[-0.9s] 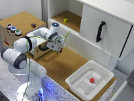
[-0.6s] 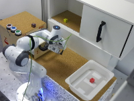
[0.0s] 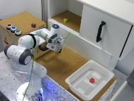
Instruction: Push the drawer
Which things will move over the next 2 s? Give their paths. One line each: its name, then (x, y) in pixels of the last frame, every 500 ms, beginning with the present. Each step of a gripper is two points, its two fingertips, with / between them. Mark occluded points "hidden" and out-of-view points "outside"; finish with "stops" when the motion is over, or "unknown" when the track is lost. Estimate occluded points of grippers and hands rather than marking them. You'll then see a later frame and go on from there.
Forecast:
wooden drawer with black handle: (38, 44) (36, 43) (33, 41) (31, 39) (28, 37)
gripper: (55, 46)/(55, 46) (52, 45)/(52, 45) (49, 42)/(49, 42) (47, 40)/(47, 40) (44, 38)/(44, 38)

